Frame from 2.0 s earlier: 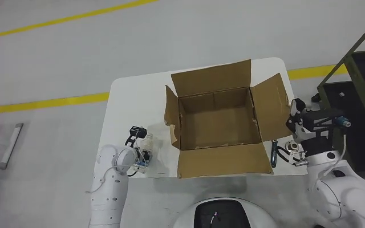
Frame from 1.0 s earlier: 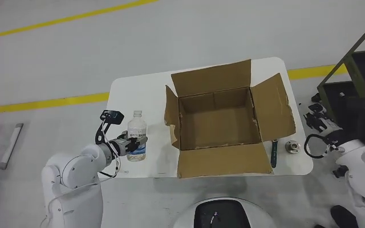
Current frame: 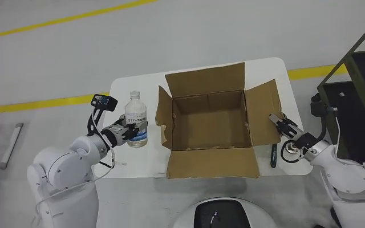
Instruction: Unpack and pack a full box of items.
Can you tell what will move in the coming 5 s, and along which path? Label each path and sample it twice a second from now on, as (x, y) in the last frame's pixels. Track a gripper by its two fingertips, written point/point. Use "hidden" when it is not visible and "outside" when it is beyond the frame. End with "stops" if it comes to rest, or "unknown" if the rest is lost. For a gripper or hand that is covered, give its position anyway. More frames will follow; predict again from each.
brown cardboard box: (210, 122) (206, 123) (203, 124) (199, 126) (200, 126) (199, 127) (200, 126) (199, 126) (199, 126) (200, 125) (188, 127)
clear plastic bottle: (136, 121) (146, 113) (167, 116) (188, 124) (187, 127) (188, 128) (188, 127) (186, 132) (184, 135) (183, 135) (187, 132)
robot's left gripper: (132, 120)/(147, 123) (138, 111)/(153, 116) (168, 107)/(182, 115) (184, 126)/(198, 132) (182, 127)/(196, 132) (183, 130)/(197, 132) (182, 130)/(196, 132) (180, 136)/(195, 136) (176, 139)/(195, 139) (166, 126)/(196, 127) (146, 124)/(178, 121)
robot's right gripper: (269, 115)/(269, 115) (266, 116)/(266, 116) (258, 119)/(258, 120) (259, 120)/(259, 120) (258, 121)/(258, 121) (258, 121)/(258, 121) (259, 121)/(259, 121) (258, 122)/(258, 122) (258, 122)/(258, 122) (260, 119)/(260, 119) (257, 121)/(258, 121)

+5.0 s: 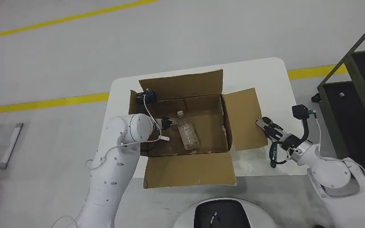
brown cardboard box: (188, 127) (192, 131) stops
clear plastic bottle: (187, 132) (195, 137) stops
robot's left gripper: (146, 124)/(178, 121) (155, 123)/(187, 124) (135, 120)/(168, 118) (138, 121)/(169, 116) (143, 115)/(176, 112) stops
robot's right gripper: (257, 121)/(258, 121) (259, 120)/(259, 120) (262, 117)/(262, 117) (258, 120)/(259, 121) (274, 118)/(301, 124) (284, 132)/(323, 137) (270, 147)/(309, 153) (264, 144)/(301, 151) (262, 143)/(298, 147) (268, 145)/(284, 147) (268, 149)/(286, 150)

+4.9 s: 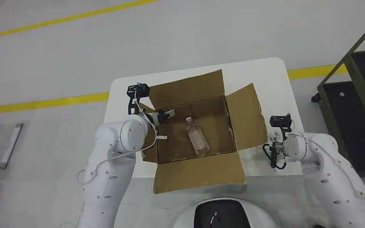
green-handled adjustable wrench: (274, 150) (274, 150) (274, 150) (274, 150) (274, 150) (277, 146) (281, 129) (270, 124) (259, 118) (251, 113) (247, 114)
robot's left gripper: (143, 115)/(176, 112) (143, 115)/(176, 112) (143, 115)/(176, 112) (143, 115)/(176, 112) (143, 115)/(176, 112) (143, 115)/(176, 112) (143, 115)/(176, 112) (143, 115)/(176, 112) (141, 113)/(174, 109) (132, 110)/(165, 104) (116, 113)/(147, 102)
robot's right gripper: (268, 149)/(285, 150) (266, 152)/(285, 152) (265, 154)/(283, 154) (266, 154)/(284, 155) (268, 154)/(281, 155) (275, 153)/(276, 153) (282, 129)/(283, 130) (269, 121)/(270, 121) (239, 125)/(240, 125) (253, 121)/(254, 121) (238, 119)/(239, 119)

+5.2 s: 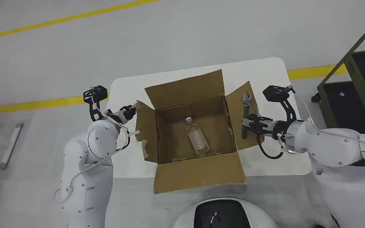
green-handled adjustable wrench: (246, 115) (230, 120) (207, 128) (199, 130) (182, 132) (180, 140) (179, 145) stops
robot's right gripper: (244, 122)/(244, 122) (226, 127)/(227, 127) (208, 134)/(208, 134) (197, 133)/(197, 133) (183, 137)/(184, 137) (173, 139)/(186, 136) (185, 122)/(186, 122) (263, 105)/(263, 105) (306, 157)/(306, 157) (301, 160)/(302, 160) (311, 136)/(312, 136)

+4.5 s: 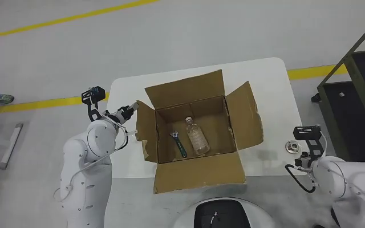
round metal flange: (293, 147) (293, 147) (293, 147) (293, 147) (293, 147) (293, 147) (293, 147) (293, 147) (290, 138) (283, 124) (261, 119)
robot's right gripper: (301, 160)/(302, 160) (311, 136)/(312, 136) (303, 141)/(304, 140) (288, 148)/(322, 133) (287, 150)/(312, 137) (291, 150)/(304, 142) (288, 150)/(304, 142) (288, 151)/(302, 143) (291, 146)/(297, 142) (282, 122)/(286, 121) (267, 121)/(267, 118)

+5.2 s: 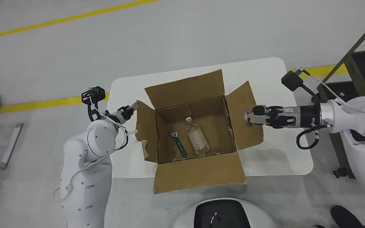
round metal flange: (249, 118) (232, 122) (215, 125) (209, 128) (204, 135) (201, 139) stops
robot's right gripper: (249, 119)/(250, 117) (219, 117)/(222, 116) (214, 121)/(217, 119) (206, 129)/(211, 128) (205, 137)/(209, 135) (198, 141)/(203, 138) (181, 136)/(205, 123) (217, 94)/(241, 82) (300, 96)/(301, 96) (291, 111)/(291, 111) (249, 109)/(249, 109)

